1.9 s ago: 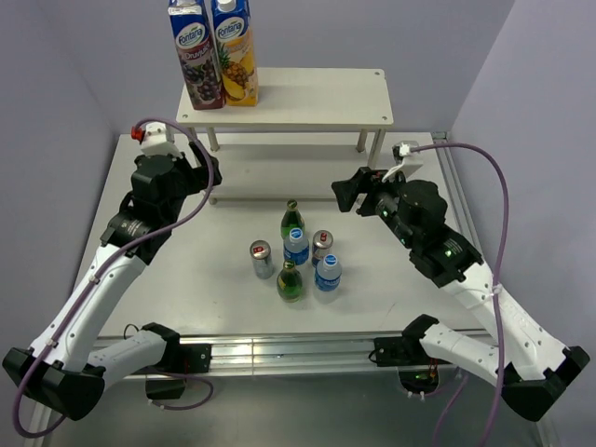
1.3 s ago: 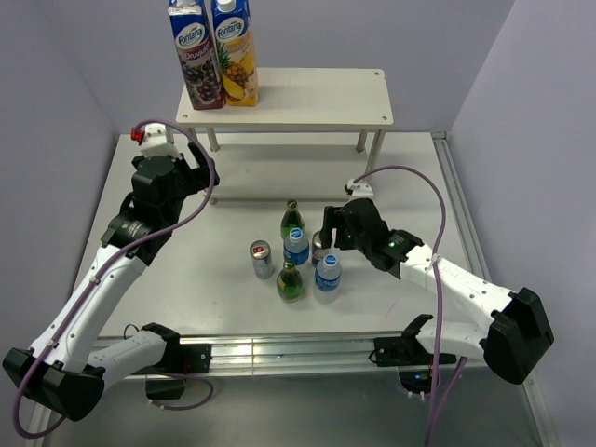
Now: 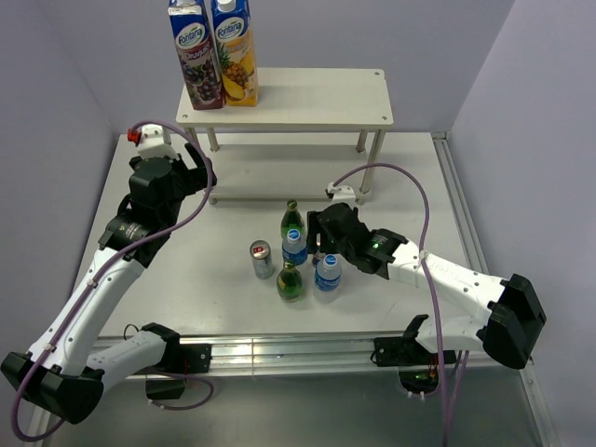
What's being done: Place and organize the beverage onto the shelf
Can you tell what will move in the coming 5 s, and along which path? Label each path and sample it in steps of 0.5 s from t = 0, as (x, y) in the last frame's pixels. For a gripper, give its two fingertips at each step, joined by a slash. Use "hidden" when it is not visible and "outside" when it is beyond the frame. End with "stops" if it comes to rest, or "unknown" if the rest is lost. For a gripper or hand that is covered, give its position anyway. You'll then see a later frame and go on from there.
blue and silver Red Bull can: (321, 250) (321, 250) (319, 249) (313, 196) (341, 110) (354, 72) (355, 82) (353, 84) (344, 192) (336, 244) (335, 250)
robot's right gripper: (308, 239)/(335, 235) (307, 242)/(333, 238) (311, 242)/(331, 240) (306, 197)/(328, 194) (339, 70)/(367, 74) (352, 66)/(379, 68) (351, 77)/(377, 79) (348, 79)/(374, 81) (345, 77)/(372, 80) (346, 120)/(378, 124) (336, 222)/(364, 225)

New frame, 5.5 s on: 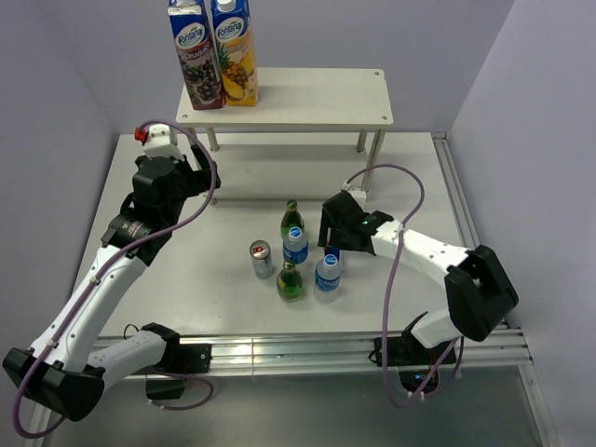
blue and silver Red Bull can: (335, 250) (332, 248) (348, 196) (366, 136) (367, 83) (373, 78) (373, 82) (367, 81) (361, 82) stops
robot's right gripper: (324, 241)/(350, 244) (322, 242)/(339, 243) (332, 223)/(351, 225) (360, 124)/(384, 125) (352, 73)/(377, 75) (367, 78)/(389, 84) (364, 78)/(386, 85) (352, 80)/(376, 84) (329, 94)/(366, 97) (339, 110)/(376, 116) (342, 160)/(380, 163)

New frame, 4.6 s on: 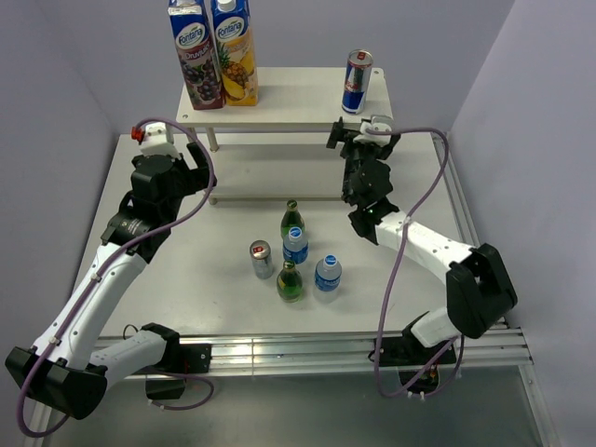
slim silver can: (262, 259) (262, 259) (262, 259) (262, 259) (262, 259) hidden hidden hidden hidden (310, 85) (325, 87)
robot's left gripper: (175, 171)/(210, 163) (195, 178)/(228, 174) (233, 245)/(266, 248) (235, 275)/(265, 276) (243, 272)/(272, 271) (246, 253)/(270, 251) (255, 229)/(274, 229) (261, 102)/(285, 102) (283, 90)/(303, 92) (304, 90)/(323, 94) (323, 92)/(341, 100)
robot's right gripper: (342, 117)/(379, 123) (337, 175)/(374, 176) (337, 222)/(373, 218) (346, 228)/(381, 225) (347, 230)/(382, 227) (346, 230)/(380, 228) (344, 231)/(379, 228) (345, 231)/(380, 228) (350, 229)/(384, 227) stops

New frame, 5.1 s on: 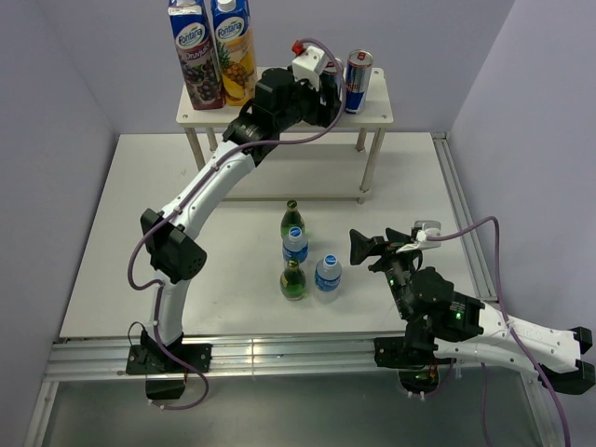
robot's left gripper: (322, 97)/(345, 109) (321, 102)/(349, 117) (298, 124)/(329, 139) (266, 240)/(298, 258) (259, 283)/(290, 296) (265, 288)/(295, 297) (278, 281)/(308, 287) (281, 274)/(306, 278) (253, 283)/(279, 285) (233, 249)/(258, 248) (237, 196)/(262, 194)

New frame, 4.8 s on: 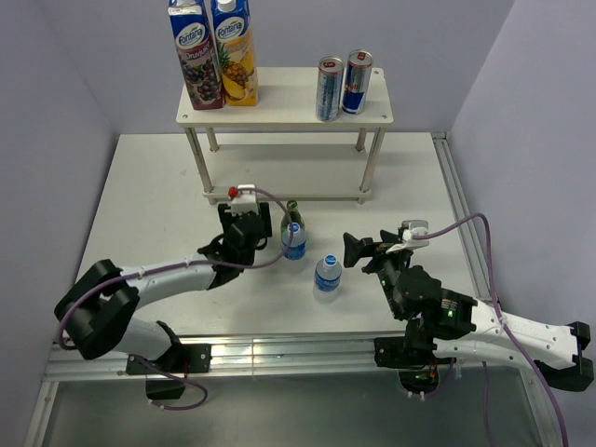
water bottle with blue label: (293, 247) (293, 247) (293, 247) (293, 247) (294, 246) (296, 245) (307, 241) (321, 237) (326, 234) stops
robot's left gripper: (237, 213)/(262, 213) (233, 180)/(256, 179) (226, 170)/(249, 166) (223, 167)/(253, 162) (234, 206)/(265, 203) (244, 239)/(276, 239) (263, 243)/(293, 245) (275, 239)/(305, 242) (285, 222)/(305, 224) (278, 214)/(300, 217) (264, 190)/(286, 192)

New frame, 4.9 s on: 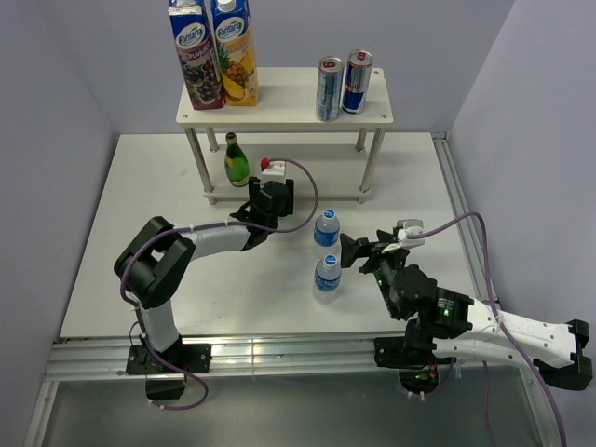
water bottle with blue label: (326, 233) (326, 233) (326, 233) (326, 233) (326, 233) (326, 233) (326, 233) (326, 233) (326, 233) (322, 224) (308, 194)
water bottle with blue label: (327, 277) (327, 277) (327, 277) (327, 277) (327, 277) (327, 277) (327, 277) (328, 277) (336, 277) stops
robot's left gripper: (264, 193)/(286, 195) (259, 169)/(281, 170) (250, 161)/(272, 160) (250, 162)/(272, 161) (249, 167)/(278, 165) (250, 181)/(281, 181) (259, 224)/(290, 231) (288, 251)/(313, 265) (308, 243)/(333, 257) (322, 233)/(331, 237) (300, 205)/(313, 209)

